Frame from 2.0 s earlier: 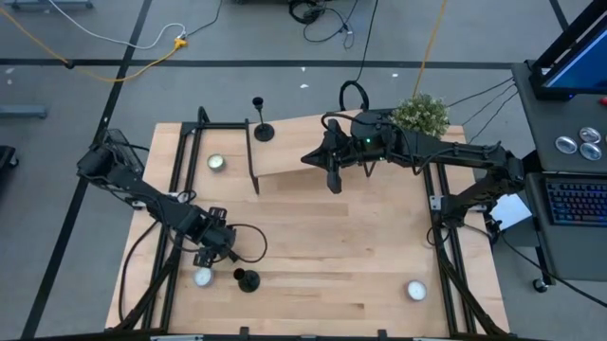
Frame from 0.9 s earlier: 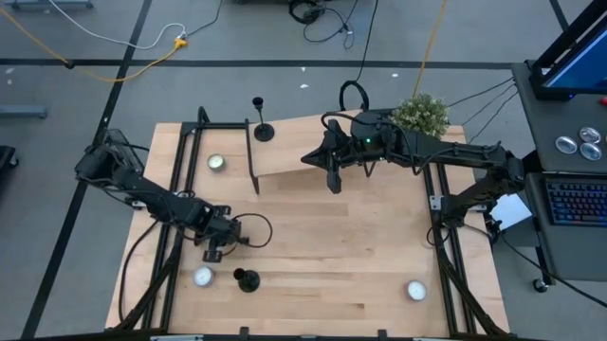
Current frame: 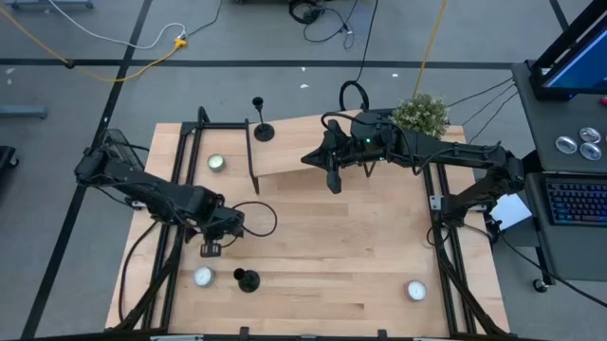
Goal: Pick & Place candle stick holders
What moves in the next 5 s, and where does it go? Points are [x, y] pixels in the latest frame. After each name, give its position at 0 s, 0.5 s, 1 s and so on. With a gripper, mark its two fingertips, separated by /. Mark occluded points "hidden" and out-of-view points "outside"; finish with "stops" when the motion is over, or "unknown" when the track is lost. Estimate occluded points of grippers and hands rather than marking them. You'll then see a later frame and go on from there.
black candlestick holder: [225, 226] [225, 210] [245, 187] [266, 160] [282, 145] [301, 147] [305, 145] [305, 140] [303, 130] [306, 122] [303, 121]
robot's left gripper: [217, 235]/[217, 235] [218, 209]/[218, 210] [250, 184]/[250, 185] [283, 153]/[284, 154] [295, 139]/[295, 140] [316, 144]/[316, 145] [317, 141]/[317, 142] [316, 135]/[316, 136] [312, 126]/[312, 129] [296, 117]/[297, 120] [255, 130]/[256, 133]
robot's right gripper: [302, 161]/[302, 161] [302, 161]/[302, 161] [300, 169]/[300, 169] [296, 163]/[295, 158] [295, 156]/[293, 138] [295, 152]/[294, 132] [295, 145]/[295, 133] [296, 132]/[296, 131] [297, 120]/[298, 119] [299, 112]/[300, 111] [294, 112]/[294, 111]

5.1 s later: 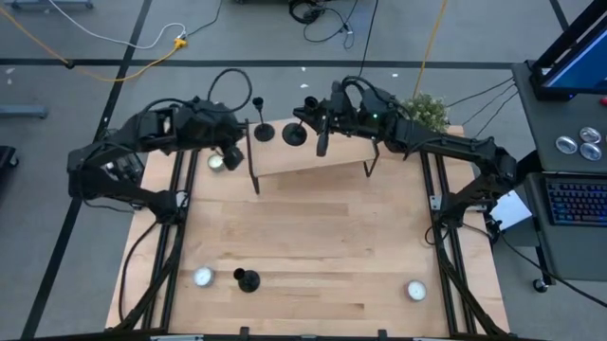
black candlestick holder: [302, 121] [291, 122] [285, 129] [287, 129] [285, 131] stops
robot's left gripper: [243, 131]/[245, 134] [213, 139]/[215, 141] [210, 144]/[212, 146] [211, 144]/[213, 146] [211, 144]/[213, 146] [211, 145]/[214, 147] [211, 145]/[214, 147] [212, 146]/[214, 148] [221, 169]/[223, 172] [235, 215]/[236, 216] [241, 249]/[243, 251]
robot's right gripper: [294, 111]/[294, 110] [284, 112]/[285, 111] [277, 120]/[278, 119] [278, 121]/[279, 120] [277, 124]/[277, 124] [276, 125]/[277, 123] [275, 128]/[278, 122] [282, 134]/[288, 120] [312, 136]/[316, 126] [332, 131]/[333, 131] [351, 136]/[351, 136]

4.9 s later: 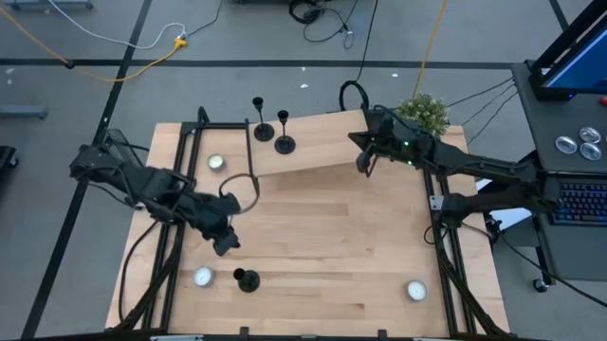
black candlestick holder: [246, 279] [246, 279] [246, 279] [246, 279] [246, 279] [245, 279] [250, 260] [258, 237] [262, 211] [263, 181] [264, 150]
robot's left gripper: [239, 245]/[240, 247] [241, 268]/[241, 268] [236, 268]/[237, 269] [227, 266]/[237, 273] [228, 268]/[237, 274] [233, 273]/[241, 279] [240, 273]/[241, 274] [258, 249]/[259, 250] [255, 195]/[256, 195] [254, 150]/[255, 150] [250, 137]/[251, 137]
robot's right gripper: [348, 135]/[348, 135] [360, 143]/[360, 143] [361, 146]/[361, 146] [361, 146]/[361, 146] [361, 146]/[361, 145] [361, 146]/[361, 145] [361, 146]/[361, 145] [361, 146]/[361, 146] [361, 146]/[361, 146] [361, 146]/[361, 146] [356, 148]/[356, 148]

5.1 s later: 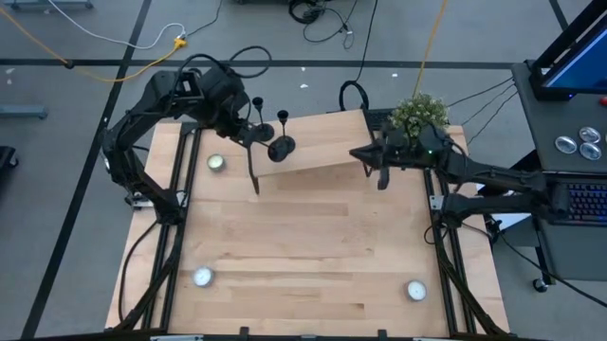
black candlestick holder: [265, 144] [267, 152] [269, 160] [277, 175] [282, 175] [283, 175] [283, 175] [282, 173] [280, 162] [280, 156] [281, 157]
robot's left gripper: [250, 137]/[251, 137] [252, 140]/[252, 140] [255, 152]/[256, 153] [264, 164]/[264, 164] [268, 165]/[269, 166] [269, 165]/[270, 166] [269, 164]/[271, 167] [263, 158]/[269, 166] [242, 149]/[248, 158] [266, 147]/[271, 160] [280, 142]/[286, 156]
robot's right gripper: [349, 152]/[349, 152] [302, 164]/[302, 161] [281, 169]/[281, 160] [275, 174]/[276, 163] [277, 177]/[277, 166] [279, 175]/[279, 174] [279, 175]/[279, 174] [279, 175]/[279, 174] [276, 162]/[276, 161] stops

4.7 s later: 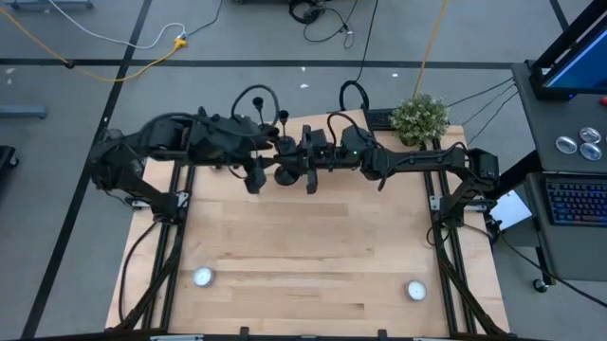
black candlestick holder: [281, 156] [281, 157] [282, 157] [267, 148] [266, 145] [265, 148] [263, 146] stops
robot's left gripper: [273, 146]/[279, 159] [280, 142]/[286, 154] [283, 147]/[284, 148] [272, 137]/[273, 138] [270, 134]/[271, 135] [271, 140]/[272, 140] [266, 137]/[267, 138] [263, 134]/[263, 134] [264, 134]/[266, 134] [263, 135]/[268, 137] [258, 136]/[268, 140]
robot's right gripper: [274, 157]/[274, 157] [274, 161]/[274, 160] [274, 161]/[274, 160] [275, 165]/[274, 158] [288, 171]/[289, 164] [321, 166]/[321, 159] [354, 168]/[354, 160] [362, 162]/[363, 154] stops

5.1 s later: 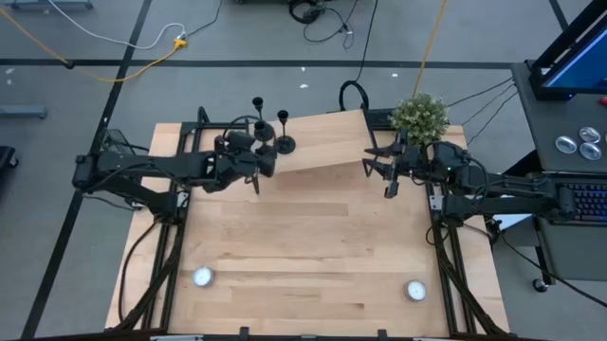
robot's left gripper: [257, 139]/[267, 143] [238, 161]/[247, 167] [209, 160]/[220, 162] [207, 156]/[218, 161] [203, 153]/[216, 158] [196, 162]/[219, 166] [202, 158]/[224, 158] [200, 152]/[223, 149] [204, 157]/[225, 153] [205, 160]/[226, 156] [208, 164]/[229, 160]

